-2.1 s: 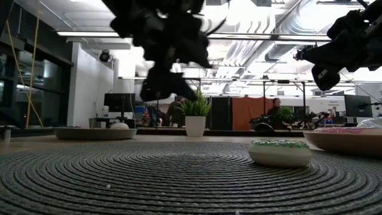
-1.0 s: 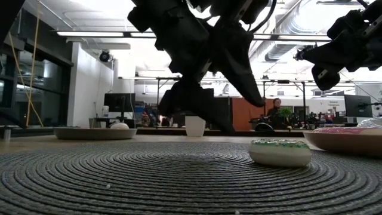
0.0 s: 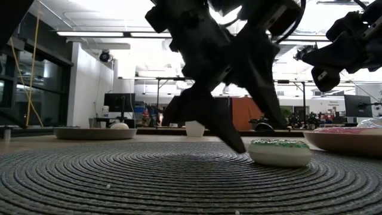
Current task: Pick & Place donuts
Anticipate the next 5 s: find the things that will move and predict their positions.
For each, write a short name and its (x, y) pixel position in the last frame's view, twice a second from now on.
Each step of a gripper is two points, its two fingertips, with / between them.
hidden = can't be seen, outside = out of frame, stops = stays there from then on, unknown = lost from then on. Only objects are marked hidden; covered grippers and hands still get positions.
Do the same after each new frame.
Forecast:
white donut with green icing and sprinkles: (280, 153) (280, 153) (279, 153) (280, 153) (281, 152) (282, 151) (283, 138) (267, 103) (204, 89) (142, 97) (112, 104)
robot's left gripper: (243, 149)/(278, 126) (243, 155)/(278, 132) (243, 155)/(278, 133) (248, 151)/(269, 139) (252, 149)/(265, 141) (254, 148)/(262, 142) (257, 141)/(266, 135) (246, 100)/(252, 94) (194, 83)/(199, 79) (129, 95)/(133, 92) (101, 101)/(104, 99)

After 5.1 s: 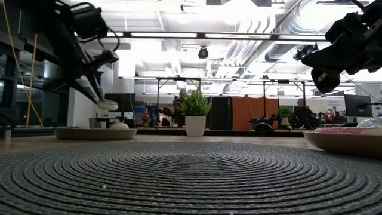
white donut with green icing and sprinkles: (107, 105) (98, 112) (91, 118) (89, 120) (90, 124) (91, 129) hidden hidden hidden hidden hidden
robot's left gripper: (98, 102)/(102, 100) (84, 112)/(88, 111) (81, 113)/(86, 111) (79, 114)/(83, 113) (82, 121)/(86, 120) (85, 127)/(95, 124) (76, 129)/(92, 125) (77, 105)/(94, 100) (87, 82)/(100, 70) (87, 83)/(95, 65) (85, 90)/(93, 70)

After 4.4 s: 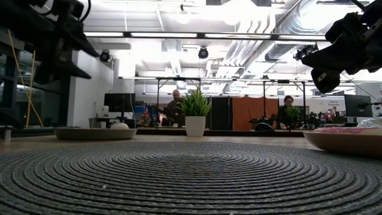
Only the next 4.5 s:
robot's left gripper: (90, 76)/(98, 57) (85, 93)/(93, 73) (90, 65)/(89, 40) (90, 62)/(83, 36) (94, 61)/(82, 44) (95, 59)/(82, 51) (89, 56)/(89, 56) (89, 66)/(88, 66) stops

